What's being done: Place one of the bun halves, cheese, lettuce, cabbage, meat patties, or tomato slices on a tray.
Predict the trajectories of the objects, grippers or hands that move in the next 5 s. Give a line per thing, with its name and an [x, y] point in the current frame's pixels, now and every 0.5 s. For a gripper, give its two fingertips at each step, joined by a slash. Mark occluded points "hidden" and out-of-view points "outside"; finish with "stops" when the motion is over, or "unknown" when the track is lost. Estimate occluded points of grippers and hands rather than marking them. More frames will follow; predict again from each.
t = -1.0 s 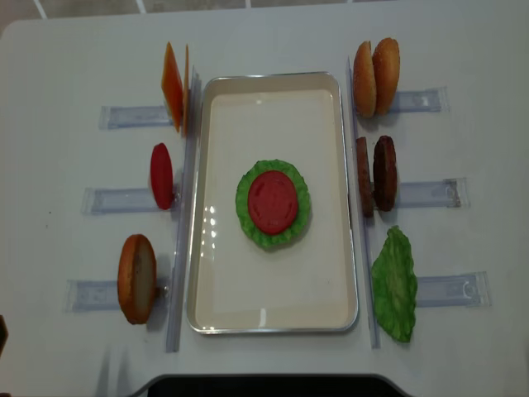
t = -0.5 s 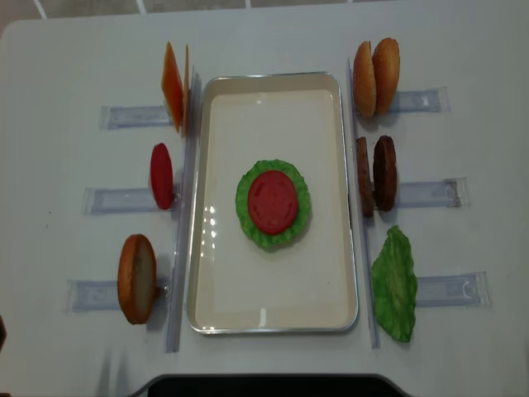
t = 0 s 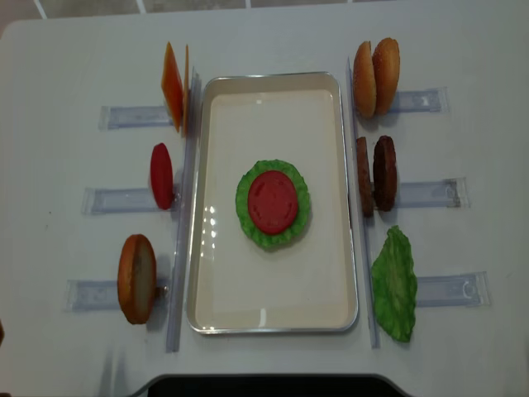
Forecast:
brown meat patty: [365, 177] [365, 177] [365, 177] [365, 177] [365, 177] [365, 175] [360, 162] [274, 167] [252, 192] [260, 194] [264, 196]
black robot gripper: outside outside outside [378, 120]/[417, 117] [351, 156]/[384, 152] [349, 173]/[378, 168] [353, 148]/[362, 146] [271, 157]/[279, 153] [251, 183]/[258, 178] [258, 187]/[266, 182] [261, 187]/[276, 183]

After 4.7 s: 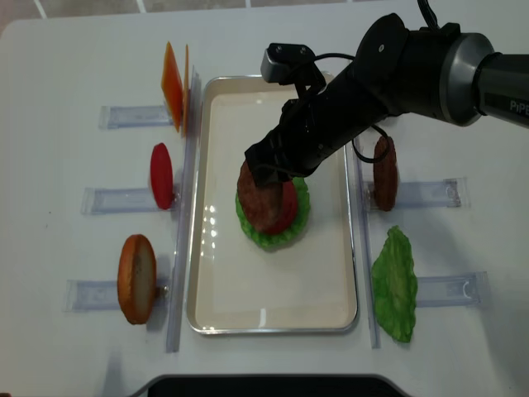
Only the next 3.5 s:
brown meat patty: [260, 194] [267, 198] [271, 198] stops
black robot gripper: [259, 187]/[266, 182] [262, 188]/[283, 184] [345, 130]/[378, 124] [436, 66]/[479, 56] outside outside outside outside

